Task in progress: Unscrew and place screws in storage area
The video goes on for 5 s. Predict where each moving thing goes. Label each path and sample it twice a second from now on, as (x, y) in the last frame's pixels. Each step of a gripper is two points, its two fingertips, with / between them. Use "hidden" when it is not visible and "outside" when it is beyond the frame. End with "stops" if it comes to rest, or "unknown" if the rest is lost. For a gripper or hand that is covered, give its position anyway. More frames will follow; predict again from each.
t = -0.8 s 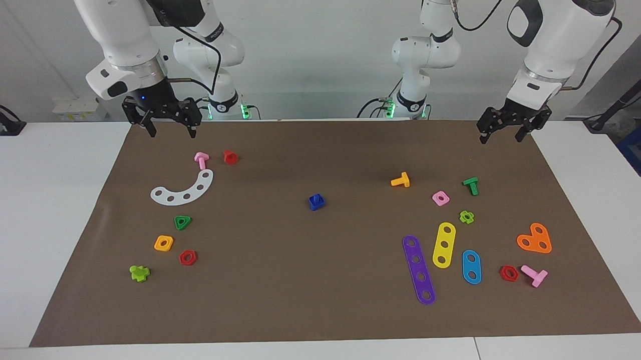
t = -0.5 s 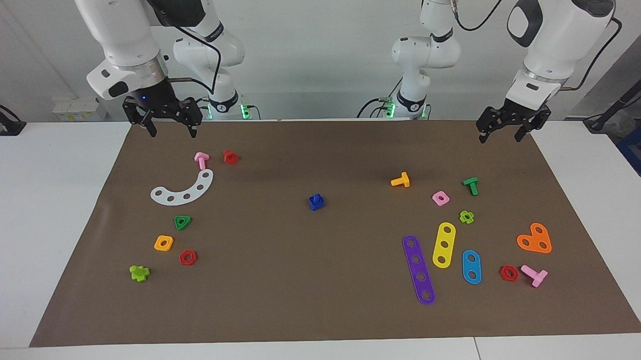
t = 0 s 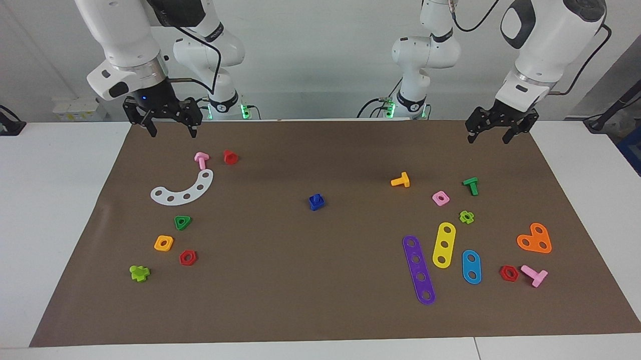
blue square nut: (317, 201) (317, 201) (317, 201) (317, 201) (317, 201) (317, 201) (319, 200) (320, 199) (328, 203) (355, 211) (387, 209)
robot's left gripper: (471, 140)/(504, 140) (417, 150)/(446, 148) (355, 183)/(381, 177) (327, 210)/(351, 199) (307, 205)/(329, 196) (309, 206)/(326, 198) (310, 202)/(326, 195) (312, 202)/(325, 196) (316, 203)/(327, 198) (349, 217)/(359, 210) (387, 208)/(400, 204)
robot's right gripper: (155, 134)/(192, 134) (154, 134)/(191, 135) (154, 134)/(191, 135) (154, 134)/(191, 135) (154, 134)/(191, 135) (154, 134)/(191, 135) (153, 134)/(190, 135) (153, 134)/(190, 135) (153, 134)/(190, 135) (158, 136)/(194, 137) (201, 156)/(235, 155)

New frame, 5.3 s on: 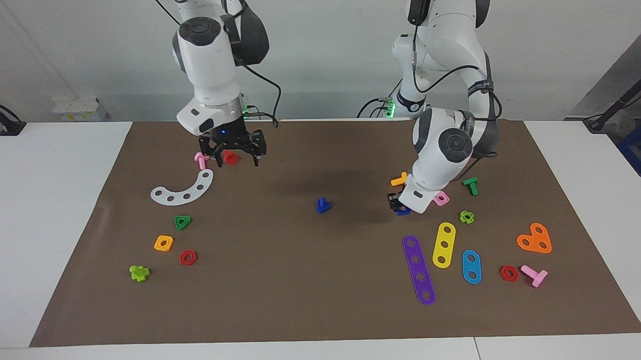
blue triangle-head screw: (324, 206) (324, 206) (324, 206) (324, 206) (319, 205) (289, 206) (240, 212) (224, 217) (215, 219) stops
robot's left gripper: (401, 211)/(414, 210) (405, 212)/(418, 212) (425, 200)/(453, 200) (481, 156)/(512, 158) (490, 143)/(524, 145) (486, 127)/(522, 130) (480, 127)/(514, 128) (476, 129)/(511, 129) (483, 130)/(517, 129) (480, 130)/(514, 129) (484, 127)/(519, 125)
robot's right gripper: (238, 172)/(270, 171) (297, 188)/(325, 187) (317, 206)/(339, 205) (315, 205)/(334, 204) (318, 204)/(326, 204) (280, 201)/(285, 201) (235, 210)/(241, 210) (212, 214)/(218, 215) (201, 214)/(225, 214) (183, 195)/(214, 197) (158, 160)/(193, 164)

